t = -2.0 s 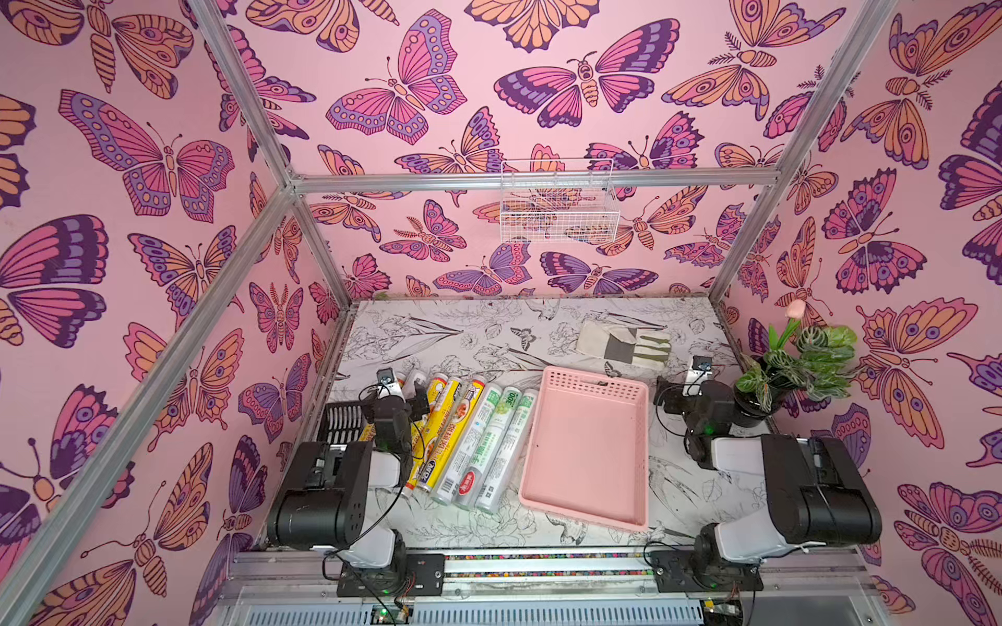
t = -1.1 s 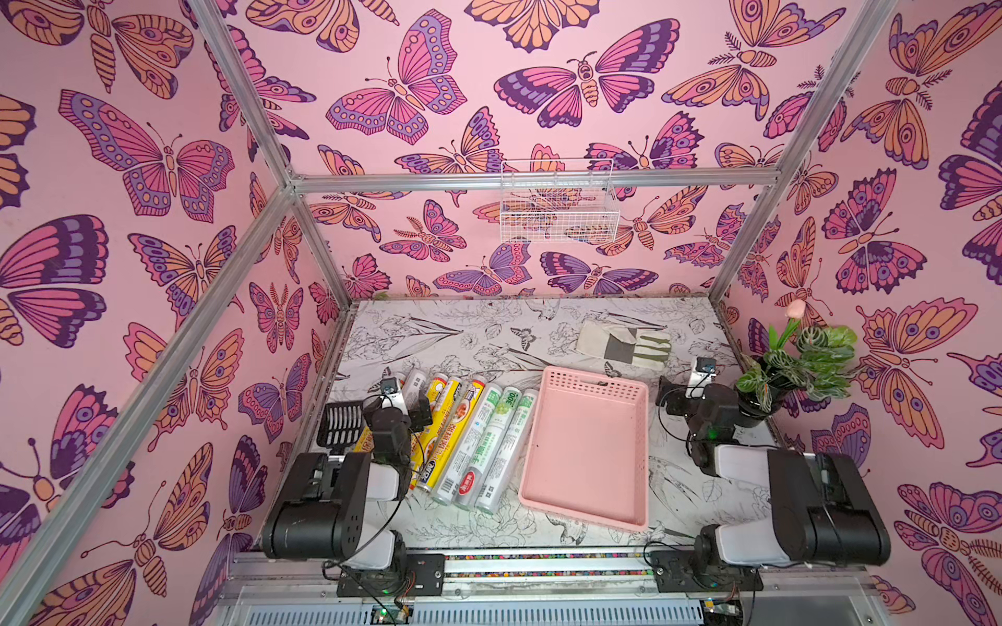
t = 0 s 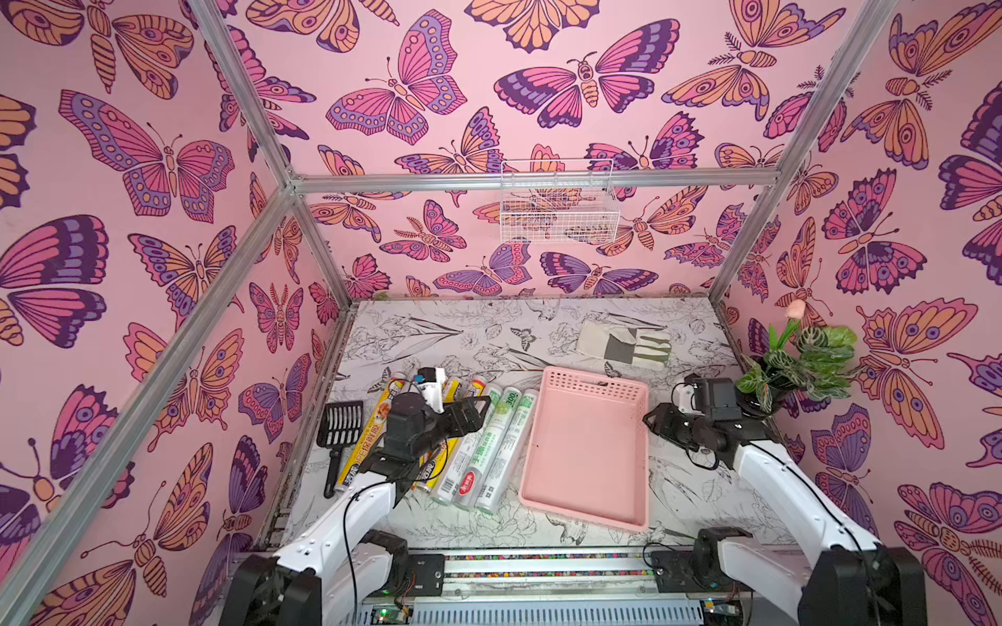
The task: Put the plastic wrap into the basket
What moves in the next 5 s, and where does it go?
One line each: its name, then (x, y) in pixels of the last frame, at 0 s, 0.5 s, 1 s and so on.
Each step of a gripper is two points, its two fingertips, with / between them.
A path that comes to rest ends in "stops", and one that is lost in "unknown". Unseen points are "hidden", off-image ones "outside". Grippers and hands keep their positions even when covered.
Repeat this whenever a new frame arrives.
pink plastic basket: (587, 446) (587, 446) (603, 424) stops
robot's left gripper: (460, 404)/(488, 398) (523, 428)/(552, 430) (549, 422)/(580, 420) (546, 415)/(578, 412) (515, 417)/(547, 420) (507, 437)/(525, 440) (508, 438)/(528, 442) (504, 437)/(525, 443) (503, 441)/(527, 448) stops
robot's right gripper: (644, 418)/(659, 427) (629, 405)/(643, 413) (625, 375)/(639, 382) (627, 369)/(646, 377) (640, 360)/(660, 367) (599, 388)/(618, 390) (597, 390)/(616, 392) stops

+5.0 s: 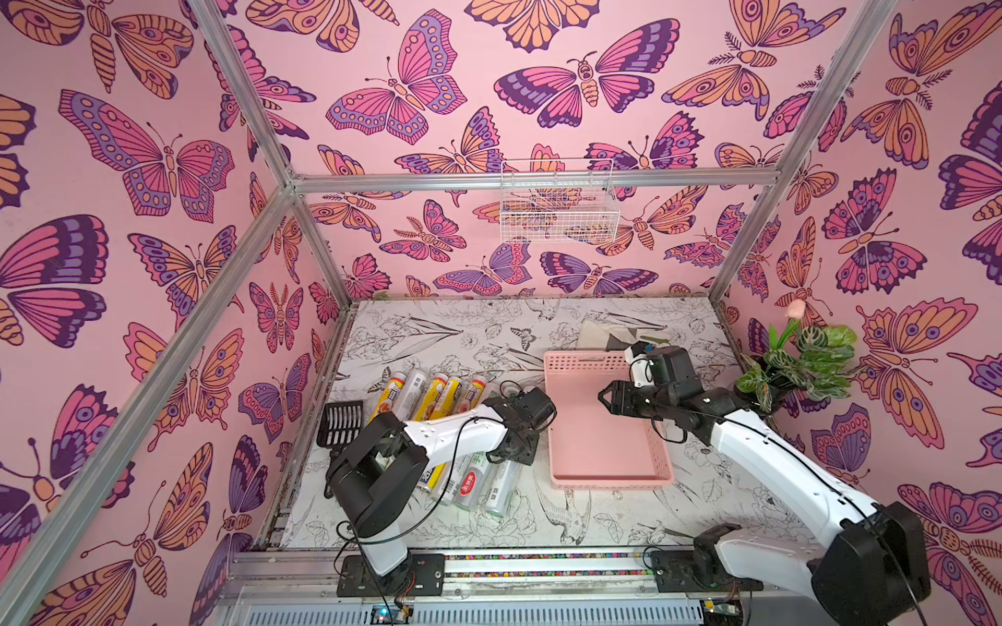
white and green plastic wrap roll: (514, 452) (517, 426) (565, 405) (608, 391) (628, 404) (633, 414) (631, 420) (633, 421) stops
robot's left gripper: (506, 447)/(526, 452) (507, 425)/(529, 429) (574, 379)/(595, 377) (601, 396)/(618, 389) (623, 408)/(641, 401) (629, 417)/(647, 410) (627, 424)/(644, 416) (627, 426)/(643, 418) (627, 424)/(647, 414) (621, 407)/(643, 401) (545, 387)/(567, 389)
robot's right gripper: (599, 396)/(619, 399) (600, 395)/(621, 399) (632, 378)/(658, 387) (643, 384)/(666, 394) (652, 393)/(677, 404) (655, 396)/(680, 408) (641, 404)/(663, 417) (643, 402)/(664, 417) (649, 397)/(671, 412) (654, 385)/(676, 400) (610, 370)/(625, 377)

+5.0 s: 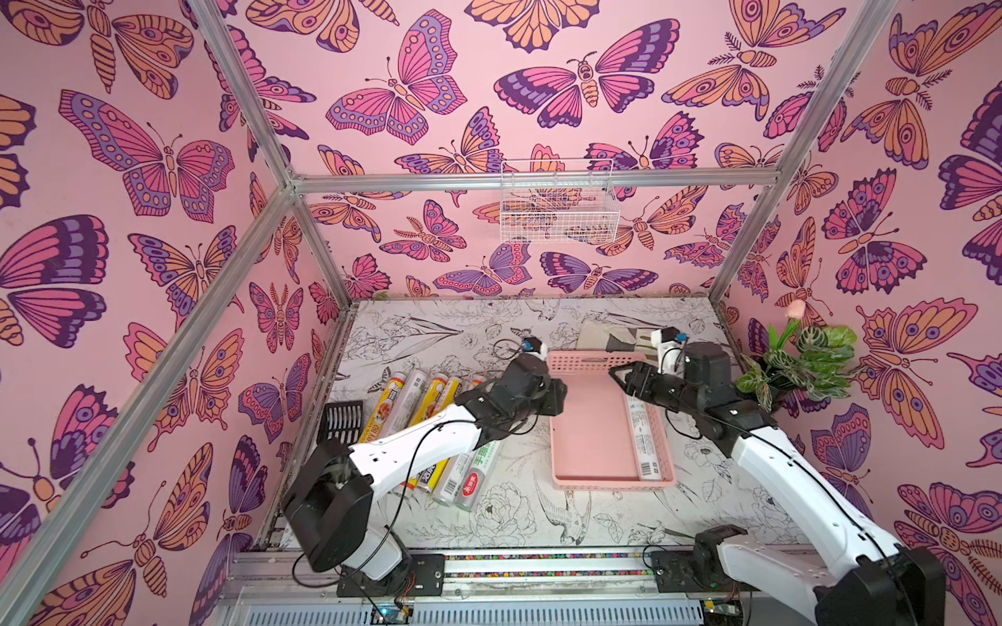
green plastic wrap roll with red logo: (488, 446) (488, 446) (488, 446) (489, 446) (490, 446) (490, 446) (493, 448) (498, 451) (507, 429) (546, 398) (592, 394)
robot's left gripper: (546, 387)/(567, 389) (479, 426)/(500, 425) (479, 448)/(502, 449) (478, 445)/(504, 447) (482, 438)/(509, 443) (482, 440)/(509, 445) (482, 447)/(509, 453) (486, 450)/(506, 455) (500, 431)/(521, 435) (542, 401)/(562, 400) (588, 404)/(605, 398)
robot's right gripper: (610, 370)/(626, 377) (542, 404)/(560, 399) (541, 408)/(560, 402) (541, 408)/(561, 401) (542, 408)/(563, 401) (543, 407)/(564, 400) (540, 415)/(560, 408) (542, 416)/(563, 410) (560, 409)/(582, 403) (608, 386)/(631, 389) (629, 398)/(650, 407)

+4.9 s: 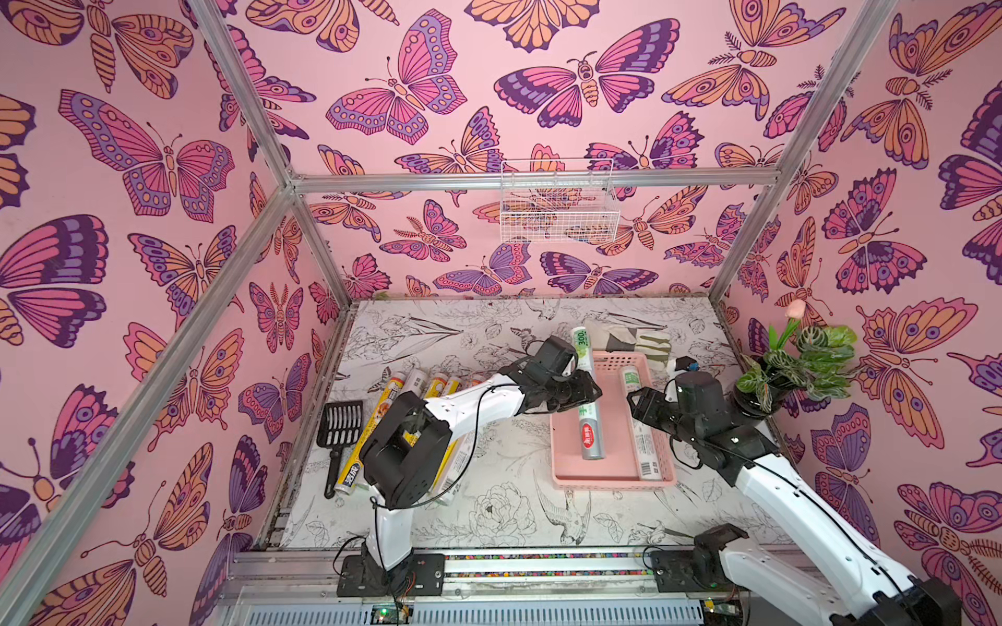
green plastic wrap roll with red logo: (587, 391) (611, 407) (612, 415) (613, 420) (621, 422) stops
robot's left gripper: (584, 399)/(602, 393) (607, 415)/(624, 407) (610, 421)/(626, 412) (610, 428)/(626, 419) (612, 429)/(631, 419) (605, 419)/(626, 413) (527, 408)/(549, 410) (454, 434)/(484, 432) (451, 442)/(482, 443) stops
robot's right gripper: (628, 396)/(650, 405) (635, 400)/(657, 410) (637, 401)/(659, 412) (637, 401)/(659, 412) (637, 403)/(660, 414) (633, 399)/(655, 410) (583, 387)/(600, 391) (521, 415)/(540, 409) (511, 427)/(529, 420) stops

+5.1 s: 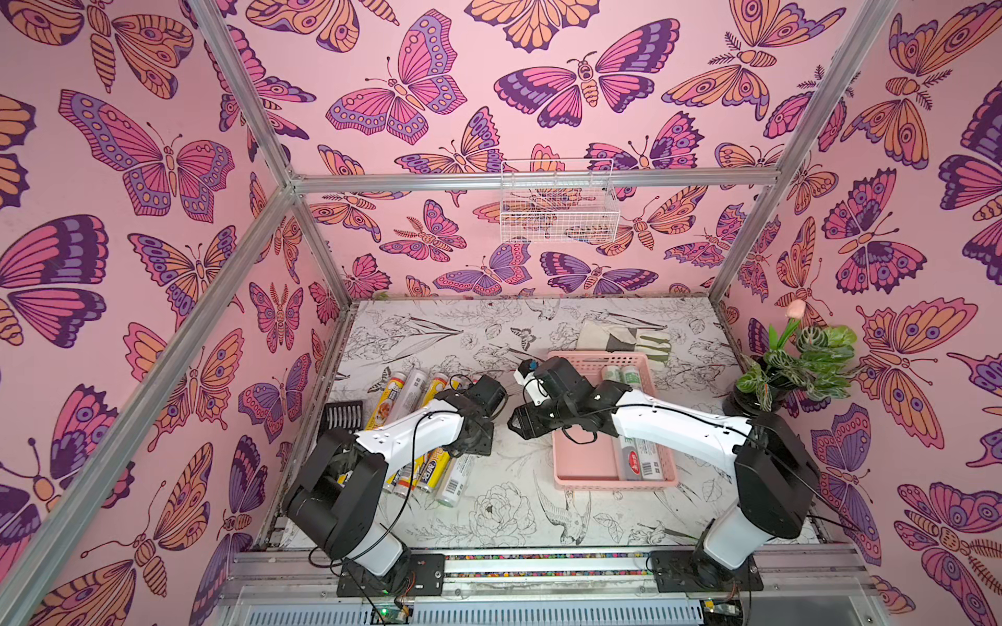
white and green plastic wrap roll: (470, 443) (477, 447) (487, 449) (512, 410) (573, 394) (592, 416) (598, 419) stops
robot's left gripper: (458, 443)/(482, 446) (465, 447)/(491, 452) (476, 447)/(496, 451) (503, 412)/(525, 413) (568, 399)/(587, 395) (586, 419)/(604, 413) (591, 419)/(609, 412) (591, 427)/(609, 420) (591, 427)/(611, 421) (592, 426)/(613, 420) (574, 395)/(597, 394)
robot's right gripper: (509, 426)/(528, 418) (517, 425)/(537, 418) (536, 413)/(558, 408) (563, 399)/(588, 396) (606, 388)/(631, 393) (621, 395)/(646, 402) (618, 400)/(644, 408) (620, 399)/(646, 407) (621, 399)/(646, 407) (621, 399)/(646, 407) (605, 388)/(626, 394)

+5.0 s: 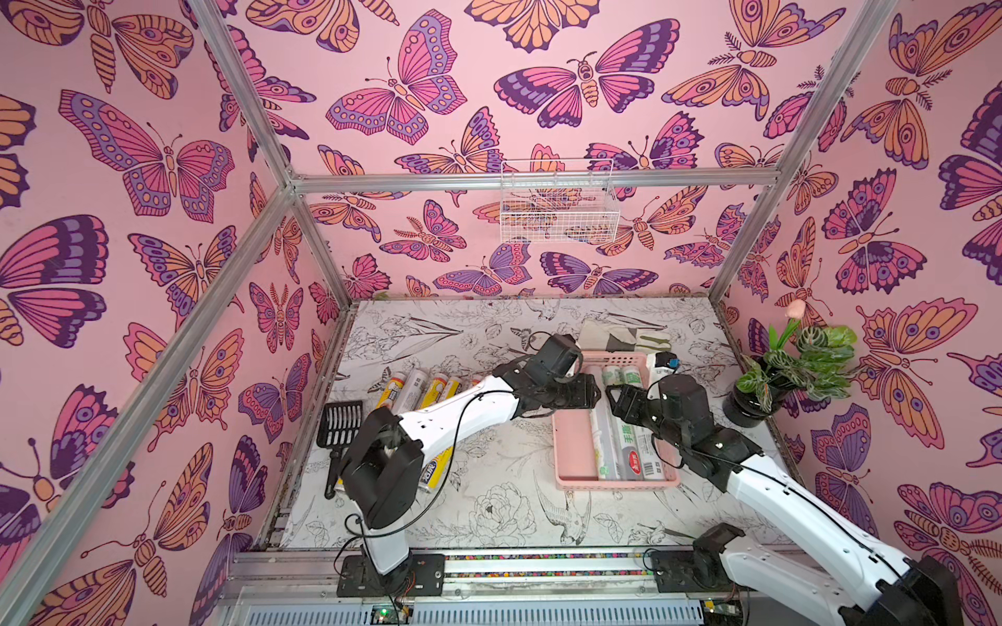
yellow plastic wrap roll: (451, 432) (451, 432) (451, 432) (451, 432) (451, 432) (453, 432) (457, 433) (470, 426) (499, 402) (540, 395) (571, 406)
robot's left gripper: (577, 396)/(600, 395) (490, 400)/(513, 397) (437, 425)/(463, 418) (412, 423)/(434, 412) (439, 437)/(461, 430) (445, 429)/(468, 426) (451, 433)/(473, 433) (461, 432)/(478, 433) (490, 400)/(507, 397) (541, 389)/(557, 385) (574, 407)/(590, 404)
robot's right gripper: (607, 389)/(629, 395) (561, 389)/(579, 389) (512, 405)/(529, 399) (493, 418)/(510, 411) (494, 420)/(511, 414) (497, 423)/(516, 415) (504, 423)/(524, 416) (518, 415)/(538, 408) (547, 397)/(570, 393) (587, 383)/(611, 386) (614, 393)/(637, 401)

